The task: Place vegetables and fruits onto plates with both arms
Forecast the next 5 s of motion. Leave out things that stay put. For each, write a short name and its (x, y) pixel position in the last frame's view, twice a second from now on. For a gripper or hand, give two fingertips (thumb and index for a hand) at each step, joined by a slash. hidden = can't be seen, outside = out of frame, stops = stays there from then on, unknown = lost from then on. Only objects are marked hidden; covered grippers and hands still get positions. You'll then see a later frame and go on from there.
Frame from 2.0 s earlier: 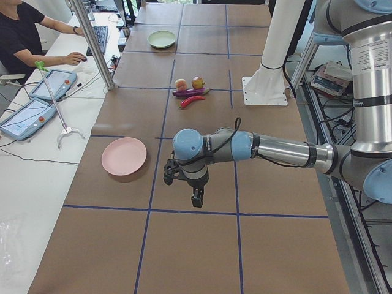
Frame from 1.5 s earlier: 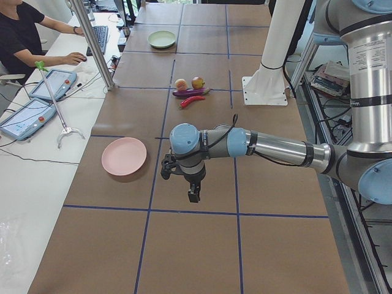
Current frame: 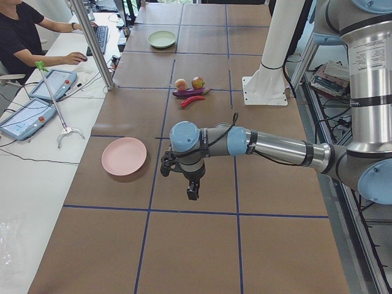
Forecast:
peach: (181, 85) (181, 85) (181, 85) (181, 85) (181, 85) (181, 85) (181, 85) (181, 85) (181, 85) (173, 67) (163, 45)
robot's right gripper: (209, 6)/(208, 1) (209, 6)/(207, 1) (202, 11)/(199, 7) (192, 28)/(190, 24) (183, 53)/(183, 48) (175, 73)/(176, 67) (176, 83)/(177, 76) (179, 88)/(180, 80) (179, 89)/(180, 83) (169, 77)/(171, 72) (156, 51)/(159, 46)

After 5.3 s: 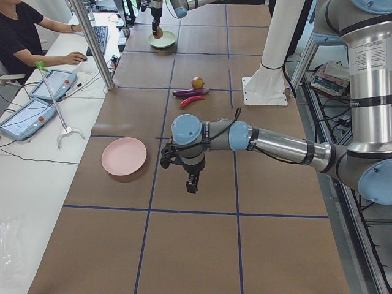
red chili pepper: (191, 100) (191, 100) (191, 100) hidden hidden hidden hidden (191, 100) (191, 100) (184, 100) (171, 98)
robot's left gripper: (195, 190)/(200, 169) (195, 189)/(200, 169) (195, 189)/(200, 168) (192, 184)/(198, 163) (188, 162)/(191, 143) (188, 129)/(187, 113) (188, 110)/(182, 99) (187, 106)/(178, 97) (188, 108)/(179, 100) (187, 109)/(182, 105) (168, 104)/(165, 100)
robot's right gripper: (156, 38)/(158, 33) (160, 36)/(162, 31) (161, 39)/(163, 33) (161, 35)/(163, 29) (168, 30)/(169, 25) (176, 26)/(177, 22) (181, 25)/(183, 22) (184, 29)/(185, 25) stops

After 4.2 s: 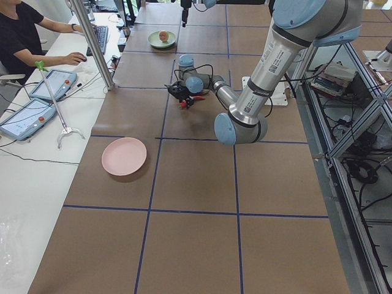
yellow-red pomegranate: hidden hidden hidden hidden (197, 83) (197, 83) (197, 83) (197, 82) (196, 80) (195, 78) (185, 63)
red chili pepper: (191, 100) (178, 99) (162, 104) (139, 131) (120, 153) (122, 154) stops
robot's left gripper: (188, 109)/(180, 102) (182, 106)/(178, 103) (152, 110)/(149, 106) (119, 143)/(116, 139) (116, 157)/(109, 148) (119, 144)/(109, 131) (137, 120)/(127, 107) (145, 114)/(135, 102) (151, 112)/(140, 100) (166, 104)/(157, 93) (184, 96)/(178, 85)
robot's right gripper: (184, 29)/(186, 26) (184, 28)/(186, 25) (184, 29)/(186, 25) (185, 30)/(187, 27) (186, 33)/(188, 29) (188, 52)/(192, 48) (192, 69)/(197, 64) (191, 82)/(197, 75) (194, 87)/(199, 80) (194, 86)/(198, 81) (179, 63)/(183, 58)

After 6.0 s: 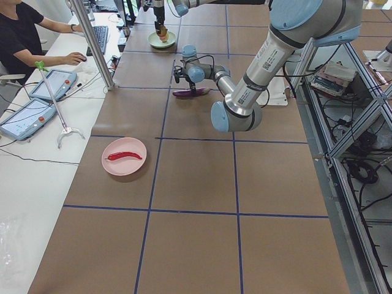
yellow-red pomegranate: (162, 31) (162, 34) (162, 37) (163, 39) stops
purple eggplant: (190, 92) (181, 87) (170, 82) (151, 100) (132, 120) (124, 133) (123, 140) (123, 148) stops
red chili pepper: (124, 156) (124, 156) (124, 156) (124, 156) (124, 156) (122, 157) (120, 159) (118, 160) stops
robot's left gripper: (193, 97)/(192, 88) (185, 93)/(184, 89) (171, 86)/(170, 81) (150, 92)/(149, 88) (131, 119)/(130, 115) (125, 144)/(124, 140) (126, 152)/(126, 144) (124, 149)/(122, 135) (129, 144)/(128, 128) (144, 155)/(146, 138) (149, 178)/(155, 158)
robot's right gripper: (160, 35)/(163, 30) (158, 39)/(161, 34) (161, 41)/(163, 36) (161, 41)/(165, 35) (161, 37)/(164, 31) (165, 33)/(168, 28) (165, 32)/(169, 28) (166, 29)/(170, 25) (170, 21)/(175, 17) (176, 13)/(180, 9) (186, 8)/(187, 3)

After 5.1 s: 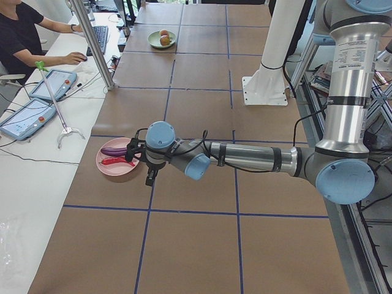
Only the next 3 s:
hand on the right: (89, 30)/(94, 28) (89, 30)/(94, 28) (89, 30)/(94, 28) (69, 22)/(72, 19) (39, 10)/(39, 6) (28, 4)/(27, 0) (29, 2)/(28, 0)
robot's left gripper: (151, 182)/(157, 163) (164, 185)/(170, 164) (183, 189)/(187, 167) (199, 196)/(201, 174) (201, 196)/(203, 174) (201, 194)/(203, 172) (208, 201)/(209, 179)
robot's right gripper: (188, 6)/(189, 2) (195, 4)/outside (200, 5)/(199, 0) stops

